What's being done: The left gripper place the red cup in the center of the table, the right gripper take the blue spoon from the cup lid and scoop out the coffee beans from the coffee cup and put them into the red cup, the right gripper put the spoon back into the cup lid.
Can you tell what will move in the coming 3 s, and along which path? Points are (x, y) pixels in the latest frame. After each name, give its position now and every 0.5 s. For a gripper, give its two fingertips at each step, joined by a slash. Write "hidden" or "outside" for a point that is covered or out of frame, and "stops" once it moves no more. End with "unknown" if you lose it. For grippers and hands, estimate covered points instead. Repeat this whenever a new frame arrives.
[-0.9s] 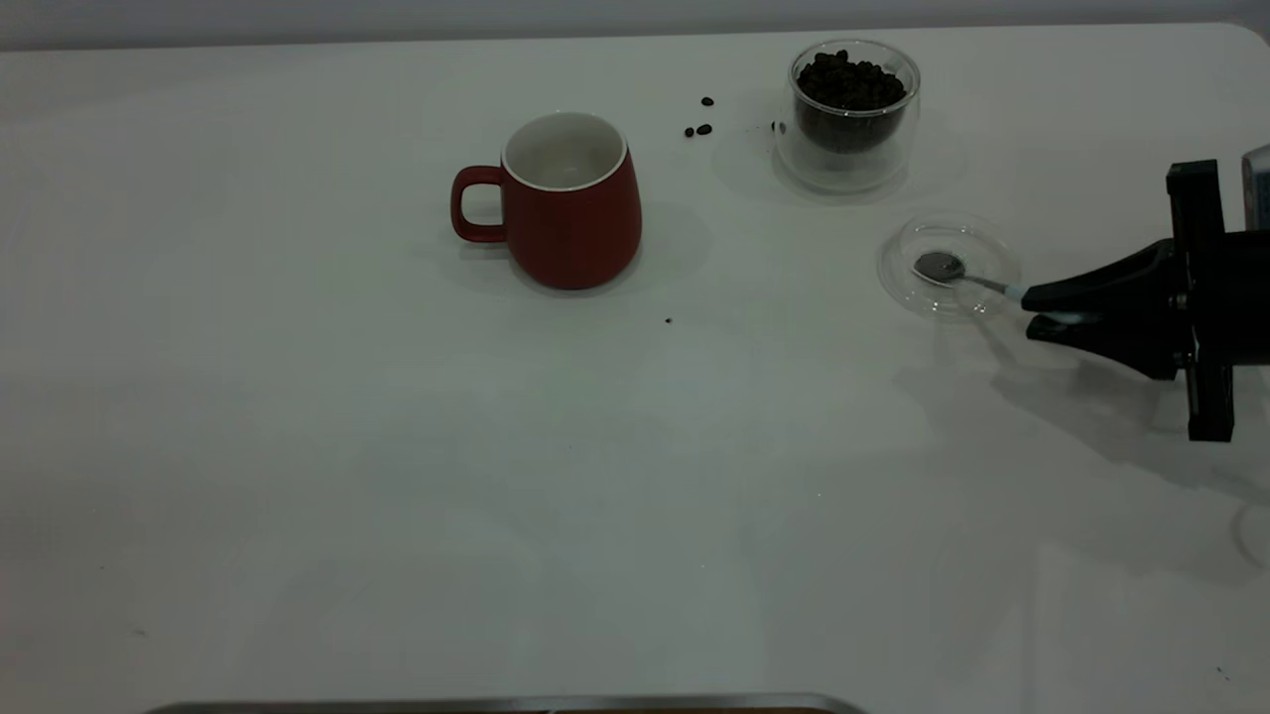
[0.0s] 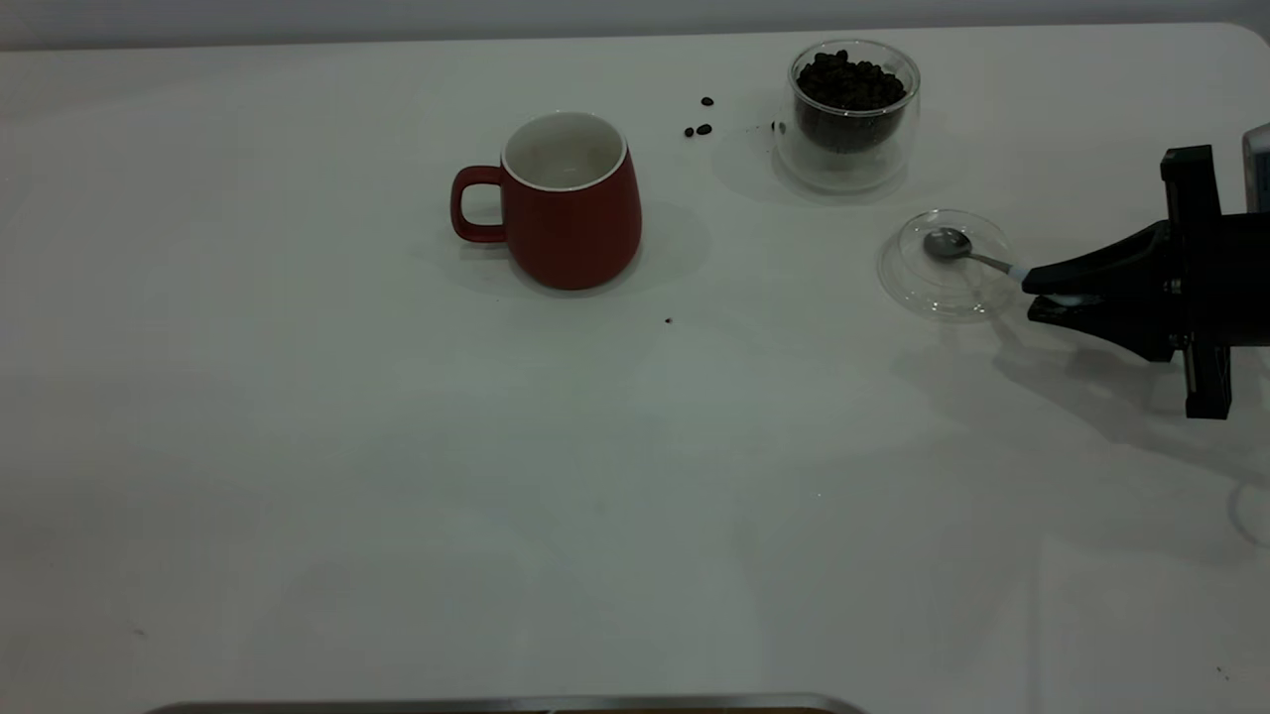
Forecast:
blue-handled metal spoon: (1004, 270) (995, 278) (980, 282) stops
robot's right gripper: (1032, 294)/(1035, 312) (1028, 275)/(1039, 335) (1096, 350)/(1131, 422) outside outside outside outside

